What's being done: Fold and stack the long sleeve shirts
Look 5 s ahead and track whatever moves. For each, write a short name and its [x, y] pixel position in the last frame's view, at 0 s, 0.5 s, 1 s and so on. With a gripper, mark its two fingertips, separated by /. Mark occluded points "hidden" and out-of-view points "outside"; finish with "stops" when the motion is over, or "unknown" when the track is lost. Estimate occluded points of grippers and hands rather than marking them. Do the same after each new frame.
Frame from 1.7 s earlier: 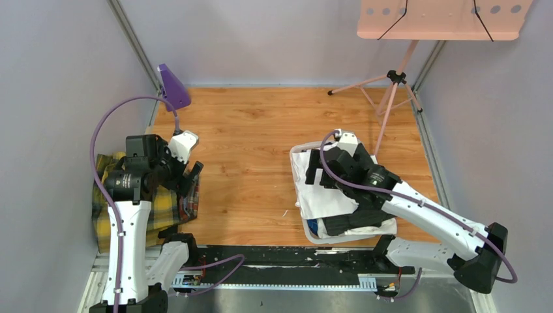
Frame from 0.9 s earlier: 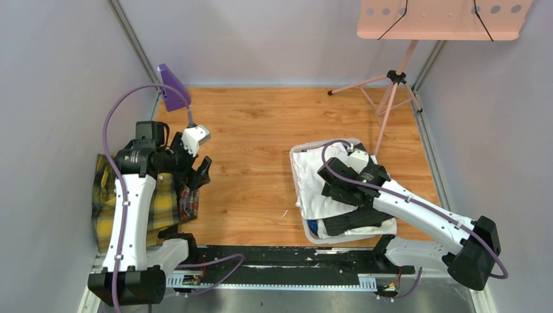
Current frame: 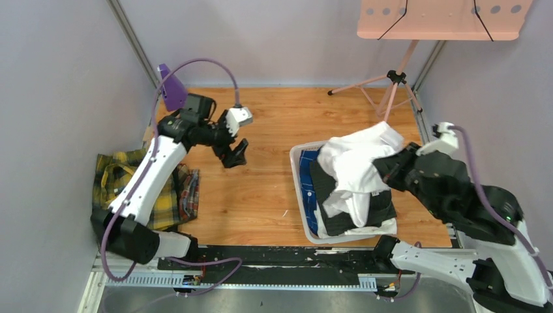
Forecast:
white long sleeve shirt: [359, 168] [377, 178] [377, 181] [357, 177] [351, 181] [346, 179] [335, 177] [331, 176] [331, 177] [318, 175] [301, 173]
white plastic laundry basket: [341, 191] [341, 191] [321, 176] [272, 142] [244, 126] [240, 124] [218, 122] [209, 121] [206, 121] [202, 118] [197, 114]
dark gray shirt: [350, 190] [350, 190] [330, 174] [280, 137] [250, 119] [247, 119] [225, 118] [216, 120] [215, 120] [209, 117] [201, 114]
blue shirt: [320, 185] [320, 185] [300, 172] [253, 144] [227, 130] [222, 124] [203, 115] [196, 112] [194, 112] [191, 109] [188, 103]
robot's left gripper: [236, 143]/[246, 162] [293, 135]/[301, 150] [285, 143]/[289, 148] [207, 111]/[218, 121] [242, 104]/[256, 124] [258, 144]/[266, 160] [203, 152]/[209, 162] [183, 136]/[199, 155] [230, 126]/[244, 144] [210, 125]/[222, 138] [186, 127]/[202, 139]
robot's right gripper: [374, 160]/[375, 161] [396, 173]/[398, 174] [387, 167]/[389, 167] [360, 168]/[361, 168] [357, 169]/[358, 170] [350, 168]/[351, 168] [336, 166]/[338, 166] [333, 165]/[334, 166] stops

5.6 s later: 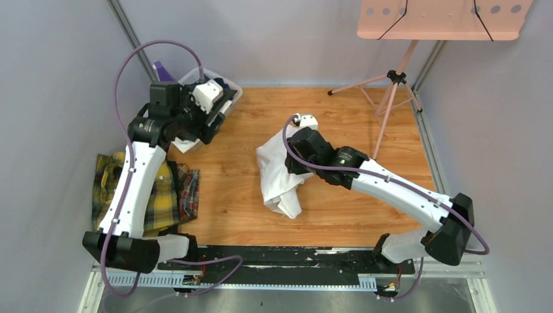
white long sleeve shirt: [282, 170] [272, 182] [271, 182] [265, 182] [278, 173] [291, 164] [284, 176] [276, 189] [272, 201] stops
robot's left gripper: [201, 113]/[221, 130] [241, 163]/[251, 181] [240, 151]/[252, 169] [206, 139]/[224, 153] [213, 140]/[231, 154] [244, 115]/[253, 132] [235, 84]/[248, 104] [259, 100]/[263, 118] [282, 146]/[276, 159] [275, 136]/[266, 152] [263, 155]/[264, 170]
robot's right gripper: [287, 163]/[293, 162] [306, 180]/[322, 180] [273, 160]/[289, 159] [273, 158]/[274, 158] [279, 114]/[280, 114] [273, 93]/[274, 92] [270, 104]/[270, 103] [267, 157]/[267, 156] [263, 173]/[263, 171] [275, 174]/[275, 173] [280, 166]/[281, 165]

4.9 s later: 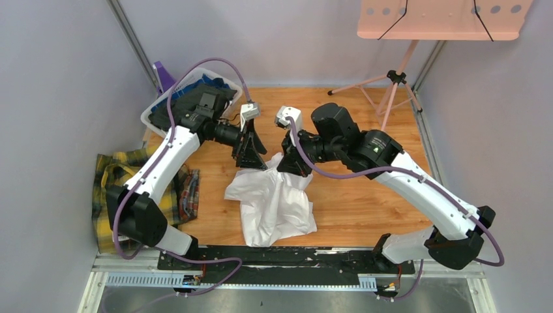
white long sleeve shirt: [273, 201] [280, 197] [277, 174] [285, 159] [296, 148] [312, 156] [319, 159] [311, 159] [300, 159] [294, 159] [296, 157]
robot's left gripper: [266, 152]/[267, 167] [254, 164]/[250, 180] [256, 143]/[256, 143] [220, 57]/[220, 57] [232, 128]/[232, 129] [238, 153]/[243, 173] [269, 156]/[270, 176] [272, 161]/[272, 166] [241, 142]/[241, 142] [216, 135]/[216, 135] [220, 114]/[233, 134]
robot's right gripper: [278, 168]/[279, 167] [291, 160]/[292, 159] [291, 145]/[291, 144] [321, 52]/[323, 52] [350, 104]/[351, 103] [365, 128]/[367, 128] [367, 122]/[369, 122] [370, 121]/[371, 122] [364, 119]/[365, 119] [364, 110]/[366, 111] [351, 111]/[364, 115]

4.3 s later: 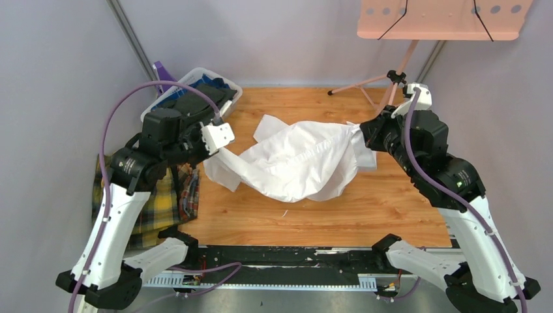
white long sleeve shirt: [293, 159] [295, 157] [298, 156] [300, 155] [300, 155] [300, 153] [310, 160] stops
robot's left gripper: [216, 146]/[216, 146] [223, 118]/[228, 128] [235, 128]/[245, 151] [232, 120]/[244, 140] [219, 111]/[235, 130] [219, 120]/[234, 141] [241, 138]/[249, 159] [246, 131]/[253, 152] [253, 129]/[256, 150] [254, 135]/[255, 141] [251, 126]/[257, 144]
robot's right gripper: [362, 124]/[364, 124] [361, 102]/[363, 103] [323, 139]/[345, 141] [308, 193]/[328, 192] [300, 191]/[318, 190] [324, 190]/[325, 190] [354, 156]/[355, 156] [375, 146]/[376, 146] [374, 143]/[375, 143] [376, 139]/[378, 139] [378, 127]/[379, 127]

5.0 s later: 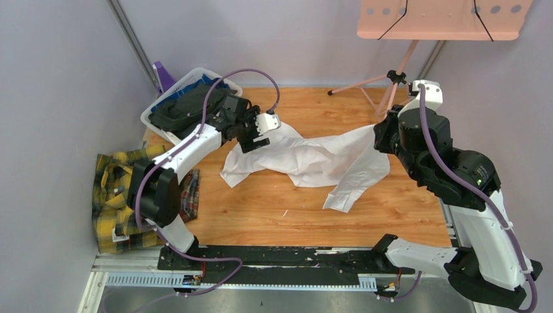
white long sleeve shirt: [311, 160] [314, 156] [316, 153] [317, 150] [329, 152] [339, 165] [313, 155] [331, 161] [344, 181] [301, 177] [292, 175]
robot's left gripper: [252, 126]/[258, 146] [270, 142]/[273, 163] [270, 127]/[276, 148] [264, 135]/[264, 135] [203, 92]/[203, 92] [181, 98]/[181, 98] [189, 109]/[189, 109] [169, 92]/[169, 92] [208, 133]/[208, 133] [225, 125]/[225, 125] [230, 106]/[232, 129]
robot's right gripper: [377, 126]/[379, 126] [377, 114]/[378, 114] [379, 110]/[380, 110] [383, 104]/[385, 105] [467, 107]/[468, 107] [493, 104]/[494, 104] [451, 90]/[453, 90] [495, 114]/[496, 114] [518, 125]/[519, 125] [393, 71]/[395, 72] [339, 76]/[349, 76]

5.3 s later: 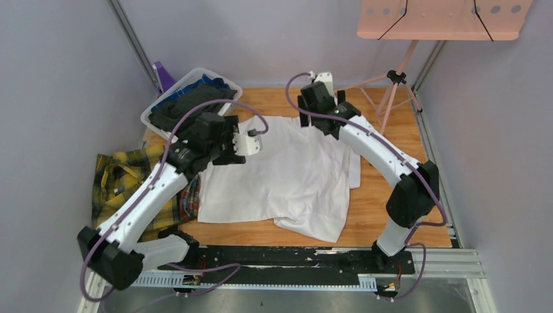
white long sleeve shirt: [286, 174] [288, 168] [288, 168] [289, 169] [291, 169] [290, 168] [289, 168] [289, 168] [289, 167] [290, 165] [291, 161]
robot's left gripper: [223, 123]/[228, 149] [208, 189]/[207, 214] [208, 192]/[207, 212] [207, 188]/[208, 193] [212, 197]/[211, 218] [225, 214]/[216, 235] [229, 179]/[221, 204] [241, 204]/[236, 231] [261, 215]/[255, 240] [246, 216]/[246, 217] [233, 213]/[233, 213]
robot's right gripper: [310, 118]/[337, 116] [298, 233]/[324, 220] [306, 236]/[328, 229] [322, 224]/[323, 224] [331, 213]/[332, 213] [325, 187]/[327, 188] [324, 170]/[325, 170] [319, 164]/[319, 164] [321, 161]/[322, 161] [324, 159]/[325, 159] [328, 170]/[329, 170]

